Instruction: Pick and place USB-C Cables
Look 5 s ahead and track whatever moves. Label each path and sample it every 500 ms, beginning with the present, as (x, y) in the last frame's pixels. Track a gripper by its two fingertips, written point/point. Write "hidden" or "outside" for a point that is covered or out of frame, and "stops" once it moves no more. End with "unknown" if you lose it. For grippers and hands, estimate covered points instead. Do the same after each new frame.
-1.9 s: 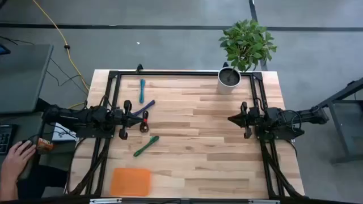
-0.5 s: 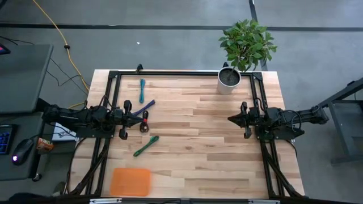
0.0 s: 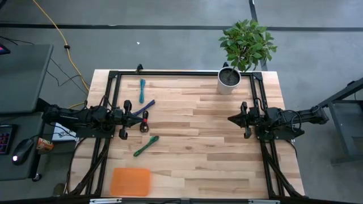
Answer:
robot's right gripper: (228, 118)/(228, 118) (228, 118)/(228, 118) (228, 118)/(228, 118) (228, 118)/(228, 118) (228, 118)/(228, 118) (228, 118)/(228, 118) (228, 118)/(228, 118) (228, 118)/(228, 118) (228, 118)/(228, 118) (228, 118)/(228, 118) (247, 104)/(247, 104)

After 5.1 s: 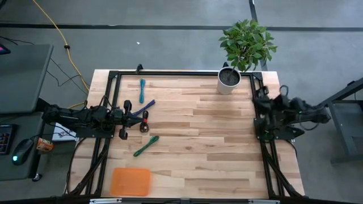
robot's left gripper: (144, 120)/(144, 120) (144, 120)/(144, 120) (144, 120)/(144, 120) (144, 120)/(144, 120) (144, 120)/(144, 120) (144, 113)/(144, 116) (142, 96)/(146, 102) (140, 93)/(146, 97) stops
robot's right gripper: (252, 99)/(252, 99) (230, 103)/(231, 99) (218, 111)/(218, 101) (214, 114)/(215, 105) (203, 116)/(204, 108) stops

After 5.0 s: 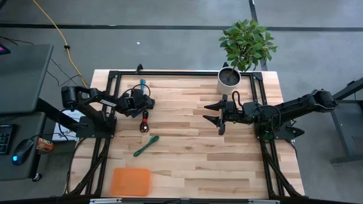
teal coiled cable: (142, 91) (142, 91) (146, 89) (150, 91) (155, 107) (159, 106) (173, 110) (177, 114) stops
robot's left gripper: (139, 95)/(145, 96) (140, 95)/(144, 96) (141, 95)/(141, 95) (151, 93)/(151, 93) (151, 111)/(151, 111) (158, 111)/(158, 111) (169, 116)/(169, 116) (172, 120)/(172, 120) stops
robot's right gripper: (203, 115)/(204, 107) (203, 115)/(204, 107) (203, 115)/(204, 107) (203, 115)/(204, 108) (203, 115)/(204, 107) (193, 113)/(194, 106) (172, 117)/(174, 109) (170, 115)/(172, 107) (171, 112)/(171, 111) (171, 113)/(171, 112) (170, 118)/(171, 110)

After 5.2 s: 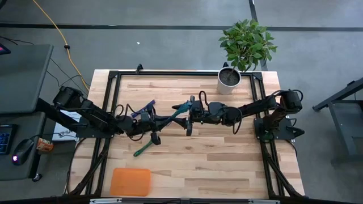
teal coiled cable: (178, 113) (158, 105) (150, 120) (145, 155) (130, 175) (129, 182) (131, 182) stops
robot's left gripper: (172, 119)/(172, 119) (151, 109)/(151, 109) (148, 123)/(148, 123) (137, 155)/(137, 155) (120, 173)/(120, 173) (123, 177)/(123, 177) (126, 182)/(126, 182) (127, 180)/(127, 180) (128, 178)/(127, 181) (126, 177)/(125, 184) (142, 157)/(140, 164)
robot's right gripper: (170, 118)/(172, 108) (181, 113)/(185, 103) (185, 113)/(188, 102) stops

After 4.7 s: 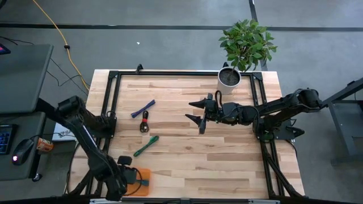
robot's left gripper: (128, 178)/(126, 185) (146, 129)/(146, 136) (152, 114)/(153, 121) (152, 112)/(153, 118) (148, 105)/(152, 111) (136, 101)/(144, 106) (132, 107)/(139, 112) (134, 108)/(140, 114) (134, 110)/(140, 115) (137, 112)/(137, 113) (137, 111)/(137, 111)

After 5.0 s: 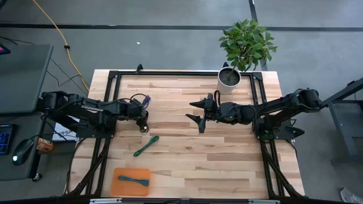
purple coiled cable: (141, 106) (141, 94) (149, 101) (158, 119) (151, 133) (144, 127) (143, 143) (139, 165) (133, 179) (133, 182) (136, 184)
robot's left gripper: (137, 111)/(137, 111) (138, 98)/(138, 98) (146, 99)/(146, 99) (156, 122)/(156, 122) (153, 134)/(153, 134) (147, 129)/(147, 129) (145, 144)/(145, 144) (131, 167)/(131, 167) (121, 178)/(121, 178) (125, 180)/(125, 180) (128, 181)/(128, 181)

